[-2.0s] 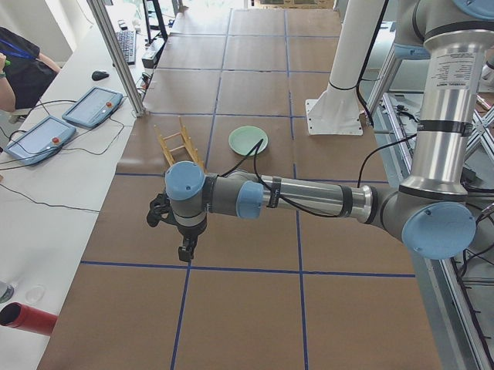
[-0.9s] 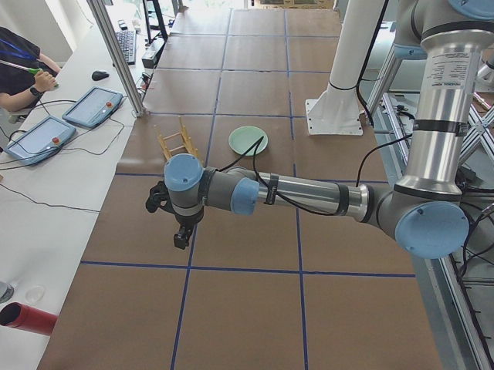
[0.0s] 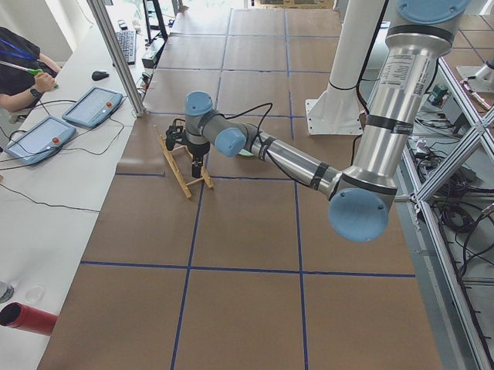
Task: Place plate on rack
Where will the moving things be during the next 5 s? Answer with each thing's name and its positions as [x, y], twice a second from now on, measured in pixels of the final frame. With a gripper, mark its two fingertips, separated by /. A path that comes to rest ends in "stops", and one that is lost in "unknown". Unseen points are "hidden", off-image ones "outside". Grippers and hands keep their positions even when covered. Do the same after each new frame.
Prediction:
light green plate: [248, 140] [248, 140] [248, 140] [248, 140] [248, 140] [248, 140] [248, 140] [247, 137] [244, 123] [229, 105] [206, 86]
robot's left gripper: [199, 174]/[201, 156] [222, 149]/[218, 135] [240, 135]/[232, 125] [241, 130]/[232, 122] [239, 133]/[233, 127] [240, 134]/[235, 130] [241, 134]/[237, 130] [239, 132]/[239, 132] [238, 116]/[238, 116] [224, 79]/[224, 79] [200, 50]/[200, 50]

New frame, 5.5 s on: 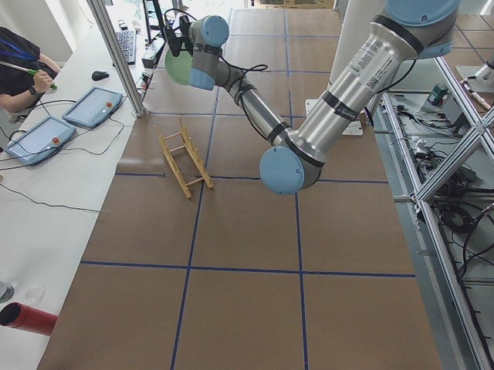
light green plate: [182, 66] [171, 86] [161, 106] [157, 115] [159, 116] [160, 116] [162, 118] [165, 121] [167, 125] stops
robot's left gripper: [180, 42]/[180, 42] [159, 66]/[159, 66] [150, 90]/[150, 89] [156, 95]/[155, 94] [157, 96]/[157, 95] [157, 93]/[157, 92] [158, 96]/[158, 96] [162, 104]/[162, 104] [164, 107]/[163, 107] [164, 112]/[162, 104] [177, 128]/[173, 107]

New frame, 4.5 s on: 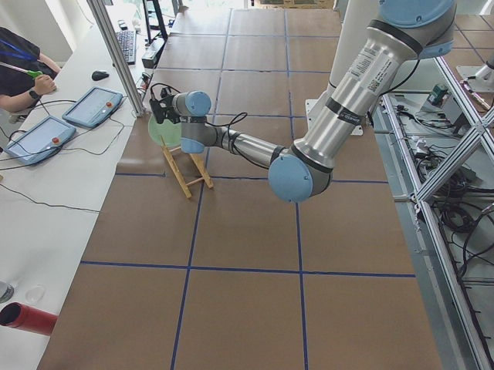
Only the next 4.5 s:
robot's left gripper: [164, 111]/[162, 104] [176, 126]/[171, 106] [184, 163]/[185, 143] [183, 219]/[193, 199] [204, 266]/[213, 240] [219, 279]/[225, 252] [212, 278]/[220, 250] [204, 272]/[213, 244] stops

